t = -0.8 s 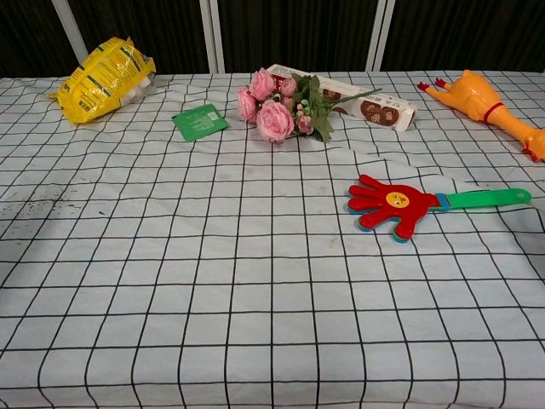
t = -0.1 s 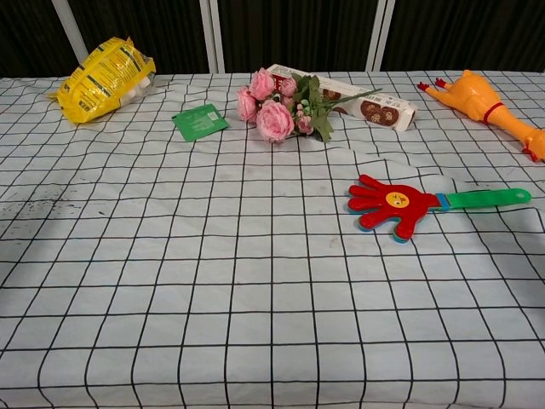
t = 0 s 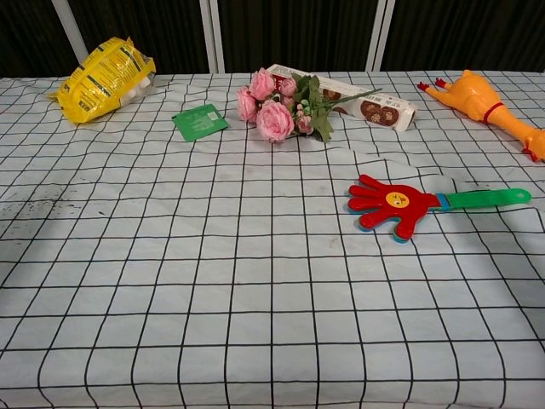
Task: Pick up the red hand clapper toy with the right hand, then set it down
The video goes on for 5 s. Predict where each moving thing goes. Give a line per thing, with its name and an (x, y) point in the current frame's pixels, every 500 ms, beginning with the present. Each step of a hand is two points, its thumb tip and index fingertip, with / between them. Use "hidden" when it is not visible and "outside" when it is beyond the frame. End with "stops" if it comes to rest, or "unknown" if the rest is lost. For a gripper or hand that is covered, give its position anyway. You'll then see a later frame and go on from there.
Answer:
red hand clapper toy: (429, 204) (429, 204) (429, 204) (429, 204) (425, 204) (422, 193) (415, 181) (399, 124) (388, 52) (415, 92) (432, 132)
right robot hand: outside outside (442, 201)/(431, 170) (429, 209)/(422, 185) (423, 211)/(420, 191) (419, 200)/(419, 182) (414, 185)/(414, 167) (399, 124)/(402, 108) (386, 52)/(393, 38) (411, 96)/(415, 80) (432, 134)/(433, 115)

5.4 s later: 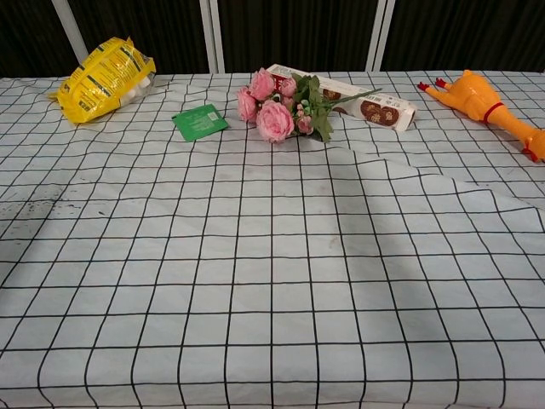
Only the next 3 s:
red hand clapper toy: hidden (452, 75) (466, 52) (459, 0) (437, 88) (426, 176) (424, 203)
right robot hand: outside (448, 133)/(450, 116) outside outside (425, 150)/(428, 132) (424, 179)/(425, 161) (447, 212)/(437, 153)

